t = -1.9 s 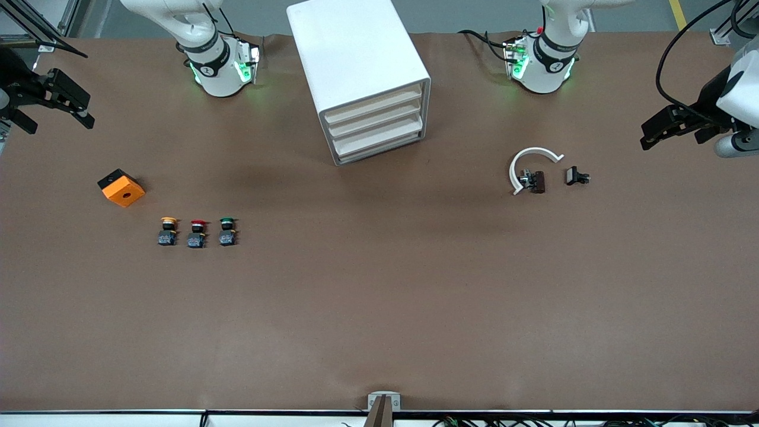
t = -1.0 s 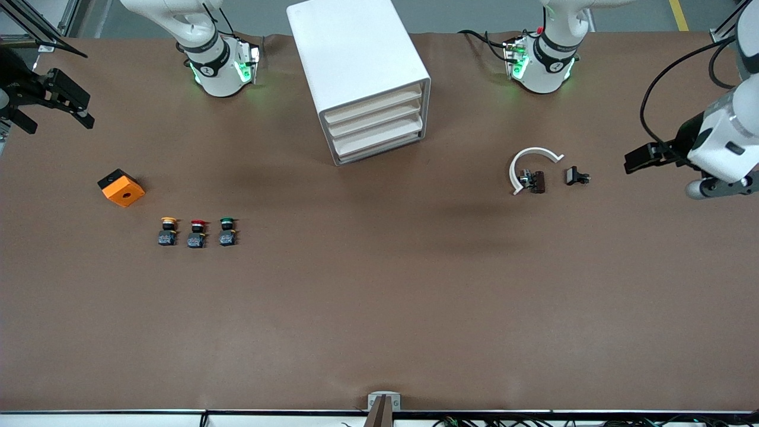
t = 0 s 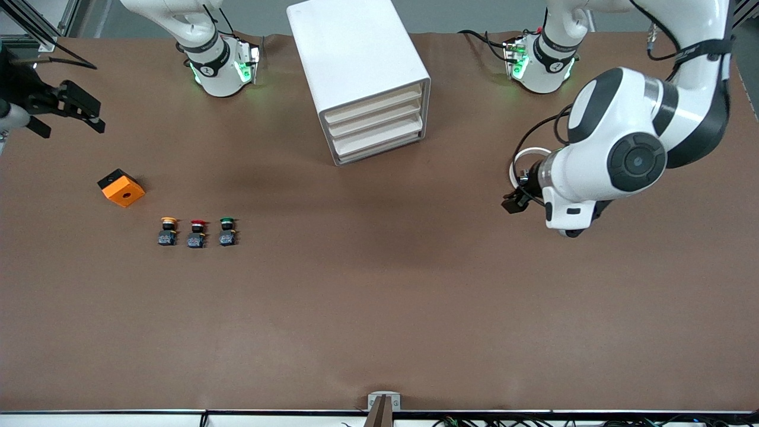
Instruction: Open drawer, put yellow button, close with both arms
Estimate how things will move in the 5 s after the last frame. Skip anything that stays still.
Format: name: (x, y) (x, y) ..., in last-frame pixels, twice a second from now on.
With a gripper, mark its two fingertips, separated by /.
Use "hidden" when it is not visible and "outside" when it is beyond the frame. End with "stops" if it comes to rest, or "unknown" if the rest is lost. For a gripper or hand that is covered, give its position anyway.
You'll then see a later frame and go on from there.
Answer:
yellow push button: (168, 231) (168, 231) (168, 231) (168, 231) (168, 231) (168, 231) (168, 231) (168, 225) (164, 205) (178, 178) (226, 142)
robot's left gripper: (510, 197)/(539, 169) (471, 194)/(483, 159) (448, 178)/(450, 144) (419, 168)/(422, 136) (397, 150)/(398, 121) (380, 134)/(381, 106) (375, 125)/(375, 102) (372, 118)/(371, 98) (370, 112)/(368, 97) (368, 107)/(367, 96) (367, 102)/(367, 99)
robot's right gripper: (52, 134)/(102, 129) (93, 183)/(134, 180) (116, 229)/(152, 228) (135, 241)/(168, 239) (147, 239)/(177, 237) (156, 235)/(179, 233) (162, 234)/(175, 233) (158, 232)/(171, 230) (145, 216)/(159, 215) (166, 181)/(182, 182) (219, 137)/(235, 142)

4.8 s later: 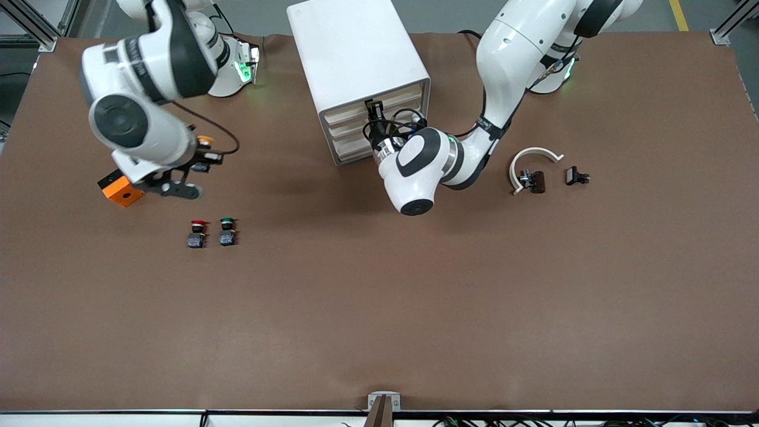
yellow push button: (203, 154) (262, 124) (316, 100) (335, 107) (354, 115) (372, 124) (381, 133) stops
white cabinet drawer: (375, 101) (376, 106) (377, 111) (380, 117) (382, 123) stops
robot's left gripper: (367, 102)/(367, 98) (367, 105)/(366, 101) (373, 120)/(372, 116) (381, 137)/(380, 133) (387, 148)/(386, 144) (393, 162)/(391, 154) (404, 185)/(397, 158) (445, 221)/(443, 188) (475, 229)/(477, 193) (476, 229)/(491, 194) (453, 228)/(476, 197)
robot's right gripper: (194, 156)/(211, 159) (263, 112)/(279, 119) (309, 95)/(322, 106) (333, 107)/(342, 120) (354, 109)/(362, 121) (366, 118)/(374, 130) (376, 128)/(383, 140) (377, 129)/(385, 143) (376, 116)/(392, 146) (326, 81)/(349, 116) (191, 73)/(231, 95)

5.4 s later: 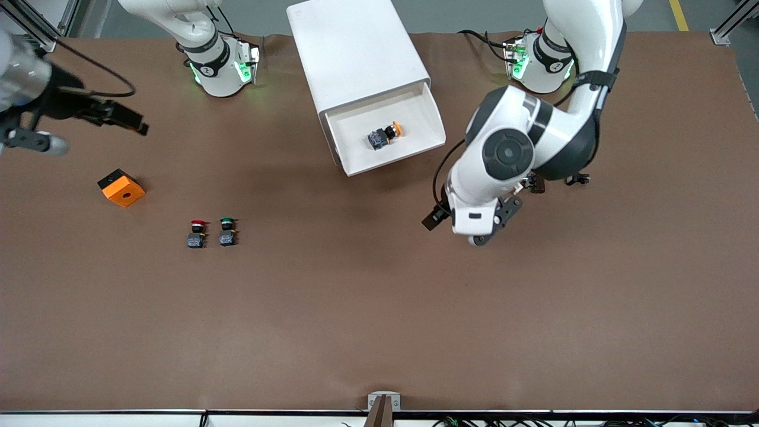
yellow push button: (384, 136) (384, 136) (384, 136) (375, 118) hidden hidden hidden hidden hidden hidden hidden
white cabinet drawer: (384, 128) (384, 128) (384, 128) (379, 118) (377, 110) (375, 102) stops
robot's left gripper: (432, 220)/(458, 194) (415, 180)/(443, 159) (400, 174)/(430, 158) (380, 153)/(410, 140) (366, 134)/(396, 120) (361, 126)/(390, 112) (367, 140)/(396, 125) (418, 201)/(447, 182) (484, 243)/(513, 221) (557, 231)/(599, 216) (614, 189)/(664, 179)
robot's right gripper: (105, 121)/(146, 129) (52, 137)/(98, 143) stops

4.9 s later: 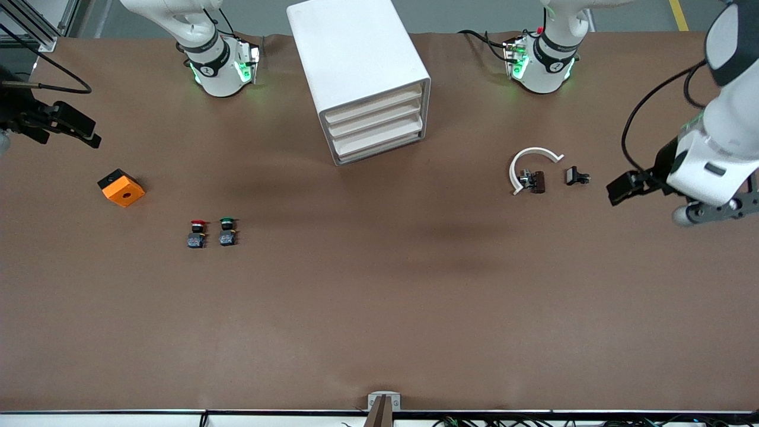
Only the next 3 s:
robot's left gripper: (612, 202)/(660, 191) (622, 174)/(671, 164) (620, 150)/(670, 143) (627, 142)/(676, 135) stops

